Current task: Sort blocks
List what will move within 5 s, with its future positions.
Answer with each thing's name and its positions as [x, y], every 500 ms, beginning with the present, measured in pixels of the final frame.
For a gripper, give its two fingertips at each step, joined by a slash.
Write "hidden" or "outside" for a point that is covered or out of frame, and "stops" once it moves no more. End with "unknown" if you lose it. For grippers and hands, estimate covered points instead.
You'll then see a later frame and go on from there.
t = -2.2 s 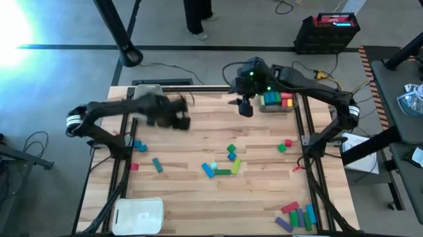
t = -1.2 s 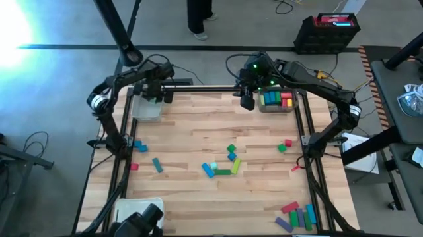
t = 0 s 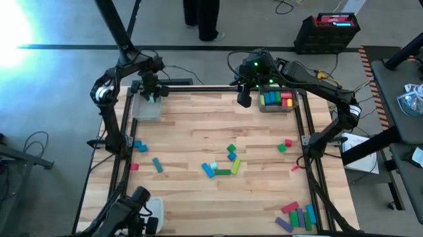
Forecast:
left gripper: [155, 99]/[147, 99] [157, 102]/[149, 101] [159, 96]/[149, 95] [157, 95]/[149, 92] [153, 113]/[148, 106] [149, 131]/[146, 121] [145, 146]/[144, 135] [146, 149]/[143, 140] [146, 151]/[142, 143] [152, 143]/[149, 136] [160, 124]/[156, 118]
right gripper: [229, 89]/[229, 84] [229, 89]/[229, 84] [231, 88]/[231, 81] [232, 91]/[234, 82] [230, 100]/[232, 90] [226, 112]/[227, 101] [213, 128]/[216, 117] [213, 130]/[217, 118] [216, 130]/[219, 118] [220, 124]/[223, 112] [223, 115]/[227, 103]

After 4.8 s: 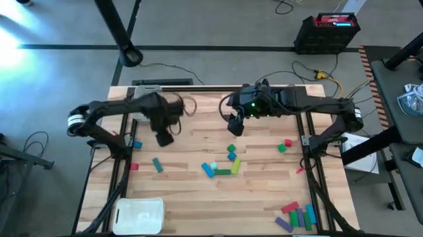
left gripper: [161, 131]/[158, 124] [158, 112]/[153, 108] [155, 101]/[148, 99] [154, 100]/[146, 98] [155, 96]/[147, 95] [155, 96]/[147, 96] [157, 96]/[146, 96] [157, 91]/[146, 90] [151, 125]/[147, 115] [144, 145]/[143, 134] [141, 152]/[141, 141]
right gripper: [223, 117]/[226, 104] [223, 113]/[228, 101] [224, 112]/[229, 100] [224, 113]/[230, 100] [224, 113]/[230, 101] [227, 117]/[232, 103] [227, 117]/[232, 103] [227, 117]/[232, 103] [227, 117]/[231, 103] [229, 138]/[232, 122] [230, 148]/[233, 131]

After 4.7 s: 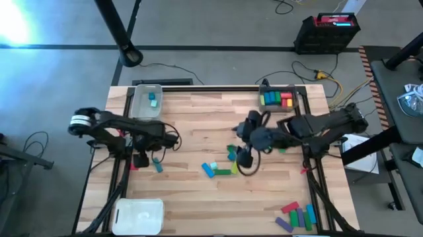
blue cube: hidden hidden hidden [137, 143] [138, 143] [138, 143] [138, 143] [139, 142] hidden [151, 103] [150, 102]
left gripper: [141, 153]/[141, 142] [141, 151]/[141, 140] [141, 150]/[140, 138] [141, 148]/[139, 137] [140, 148]/[138, 138] [140, 147]/[137, 140] [140, 147]/[137, 140] [143, 142]/[140, 135] [158, 118]/[153, 112] [156, 106]/[149, 102] [154, 102]/[147, 100]
right gripper: [229, 146]/[232, 129] [231, 150]/[234, 132] [232, 153]/[236, 136] [234, 157]/[239, 139] [235, 155]/[240, 137] [236, 154]/[242, 137] [236, 155]/[242, 139] [238, 151]/[244, 136] [242, 132]/[248, 119] [242, 124]/[248, 111] [242, 123]/[248, 110]

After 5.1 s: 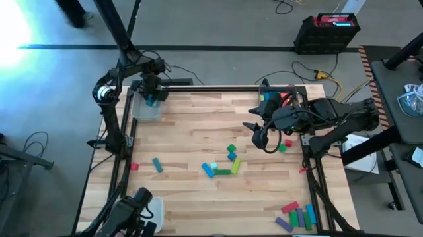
red cube: [134, 167] [134, 167] [134, 167] hidden hidden [134, 167] [134, 166] [135, 166] hidden hidden [149, 97]
left gripper: [155, 102]/[145, 99] [156, 95]/[145, 92] [147, 121]/[141, 113] [137, 157]/[138, 146] [135, 174]/[138, 163] [137, 172]/[137, 161] [136, 171]/[136, 161] [136, 170]/[136, 162] [149, 160]/[149, 153] [155, 118]/[151, 113] [152, 97]/[145, 93]
right gripper: [242, 123]/[248, 110] [241, 124]/[247, 110] [232, 127]/[239, 112] [225, 132]/[232, 116] [223, 138]/[230, 121] [222, 142]/[230, 124] [224, 146]/[231, 129] [224, 147]/[231, 130] [228, 144]/[234, 128] [234, 140]/[239, 124] [234, 144]/[239, 129]

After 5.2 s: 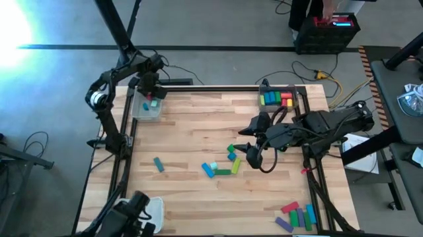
green cube: [231, 148] [231, 148] [231, 148] hidden hidden hidden hidden hidden hidden [219, 138] [203, 117]
left gripper: [153, 97]/[145, 95] [153, 99]/[144, 97] [155, 100]/[144, 98] [155, 105]/[144, 100] [157, 116]/[148, 109] [160, 131]/[154, 123] [164, 146]/[160, 136] [167, 148]/[163, 138] [169, 143]/[165, 133] [171, 138]/[167, 128] [186, 118]/[178, 103]
right gripper: [233, 146]/[238, 132] [233, 147]/[238, 134] [233, 149]/[238, 135] [234, 154]/[235, 141] [234, 156]/[233, 144] [233, 154]/[231, 144] [232, 152]/[229, 144] [229, 149]/[226, 142] [225, 145]/[222, 138] [221, 141]/[218, 134] [203, 121]/[203, 113]

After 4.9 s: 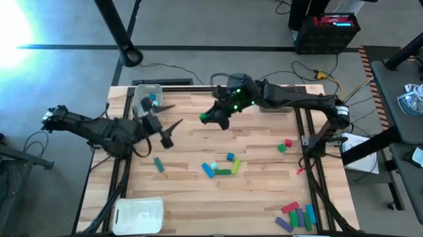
green cube: [204, 118] [199, 112] [199, 109] [198, 105] [197, 105] [196, 105] [170, 93] [159, 93] [153, 97] stops
left gripper: [183, 119]/[176, 105] [196, 111]/[189, 95] [200, 113]/[194, 97] [201, 113]/[196, 97] [202, 111]/[197, 95] [202, 109]/[199, 97] [174, 97]/[170, 88] [162, 96]/[157, 90] [156, 99]/[149, 96] [156, 100]/[146, 98] [157, 94]/[145, 92]
right gripper: [204, 122]/[204, 114] [198, 115]/[199, 109] [198, 111]/[199, 105] [196, 106]/[197, 102] [196, 106]/[196, 102] [195, 108]/[195, 103] [198, 101]/[198, 96] [204, 100]/[205, 95] [212, 102]/[212, 97] [224, 107]/[224, 100] [224, 124]/[228, 114]

